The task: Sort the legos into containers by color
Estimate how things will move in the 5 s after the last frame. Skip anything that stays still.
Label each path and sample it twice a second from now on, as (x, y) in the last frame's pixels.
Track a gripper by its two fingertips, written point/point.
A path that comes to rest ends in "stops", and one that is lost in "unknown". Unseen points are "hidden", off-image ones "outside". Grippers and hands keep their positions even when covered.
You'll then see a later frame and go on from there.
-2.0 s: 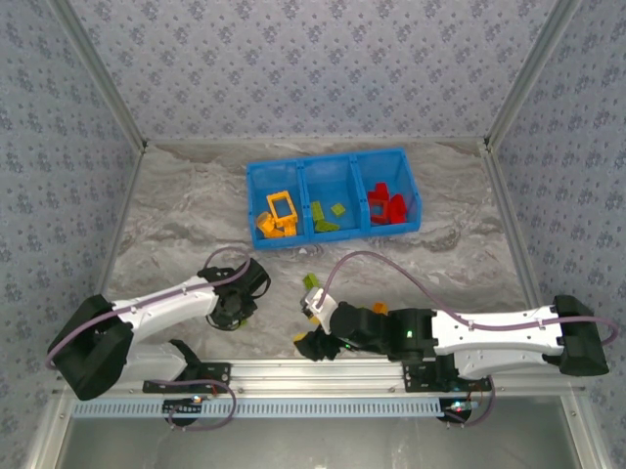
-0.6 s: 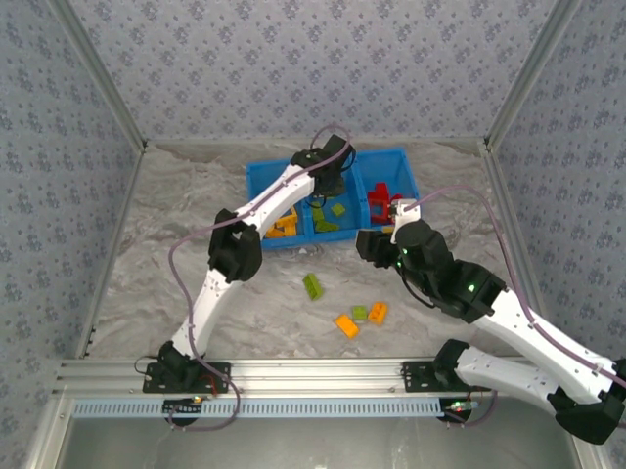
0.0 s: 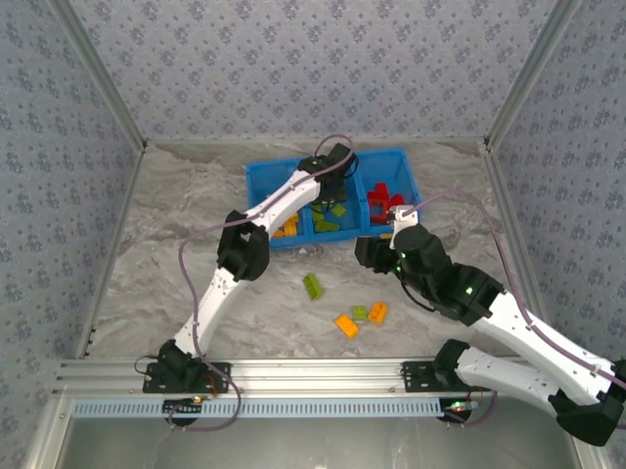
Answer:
long green lego brick: (312, 286) (312, 286) hidden (313, 288) hidden hidden hidden (343, 198) stops
robot's left gripper: (321, 197)/(335, 196) (328, 175)/(344, 173) (276, 235)/(297, 234) (272, 291)/(291, 291) (315, 297)/(335, 301) (329, 280)/(351, 284) (328, 280)/(350, 284) (322, 285)/(344, 287) (324, 314)/(340, 308) (344, 339)/(365, 331) (338, 336)/(357, 328)
robot's right gripper: (360, 239)/(381, 238) (343, 272)/(364, 267) (314, 293)/(337, 286) (307, 290)/(320, 286) (330, 250)/(336, 249) (336, 198)/(343, 196) (336, 192)/(344, 190) (330, 183)/(346, 178) (371, 207)/(390, 203) (398, 267)/(415, 261) (405, 283)/(421, 277)

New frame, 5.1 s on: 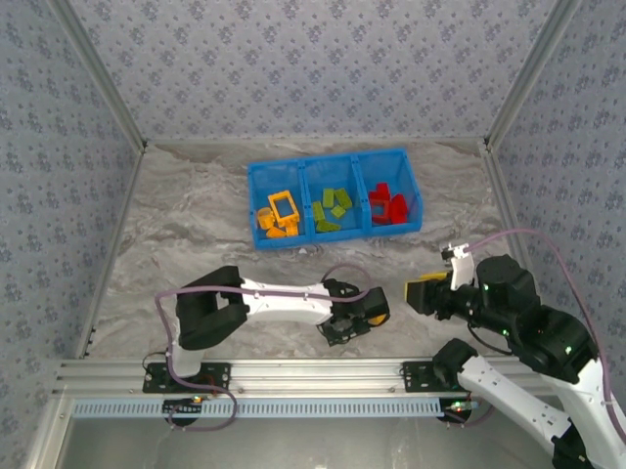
orange lego brick: hidden hidden hidden hidden (279, 195) (273, 198) (268, 200) (263, 202) stops
robot's left gripper: (338, 335)/(355, 328) (332, 323)/(341, 319) (285, 258)/(295, 254) (271, 202)/(280, 199) (270, 185)/(278, 183) (258, 192)/(266, 191) (255, 195)/(268, 193) (258, 180)/(273, 178) (284, 241)/(304, 242) (311, 314)/(329, 324) (307, 313)/(325, 321)
robot's right gripper: (404, 284)/(419, 279) (397, 290)/(412, 285) (364, 288)/(377, 280) (320, 272)/(334, 263) (311, 253)/(326, 245) (314, 250)/(329, 243) (302, 250)/(318, 240) (317, 246)/(332, 238) (347, 287)/(363, 286) (351, 302)/(367, 302) (351, 308)/(367, 308)

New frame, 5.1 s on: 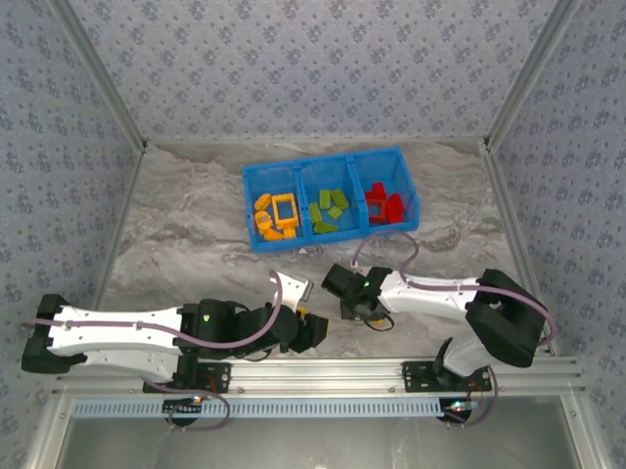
robot's left gripper: (307, 313)/(325, 321) (303, 299)/(322, 306) (285, 273)/(306, 275) (288, 276)/(309, 278) (311, 287)/(331, 290) (363, 312)/(389, 320) (363, 319)/(388, 324) (372, 314)/(383, 316) (312, 253)/(324, 251) (275, 219)/(286, 216) (267, 211)/(276, 208)
robot's right gripper: (351, 309)/(366, 310) (350, 286)/(359, 287) (331, 207)/(340, 207) (325, 217)/(340, 216) (344, 193)/(361, 193) (409, 269)/(431, 268) (421, 293)/(439, 290) (415, 295)/(431, 293) (371, 289)/(386, 285) (325, 279)/(342, 271) (329, 276)/(345, 269)

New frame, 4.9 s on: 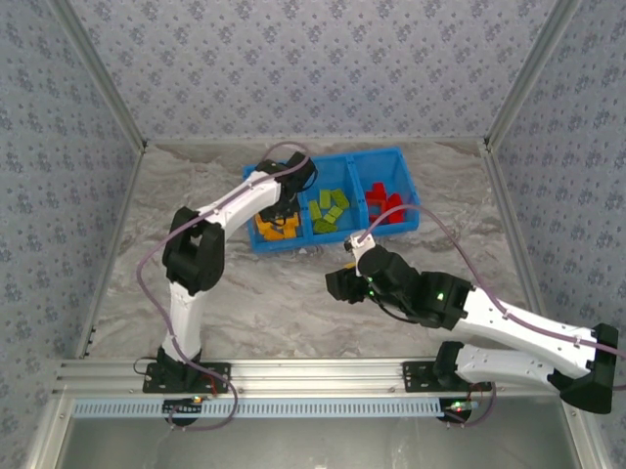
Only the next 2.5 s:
robot's left gripper: (268, 215)/(277, 212) (264, 209)/(277, 206) (258, 198)/(289, 190) (173, 226)/(213, 214) (152, 271)/(187, 260) (167, 236)/(199, 228)
robot's right gripper: (328, 276)/(345, 269) (330, 277)/(347, 270) (315, 279)/(340, 264) (408, 226)/(449, 234) (423, 243)/(458, 248) (423, 228)/(457, 232)

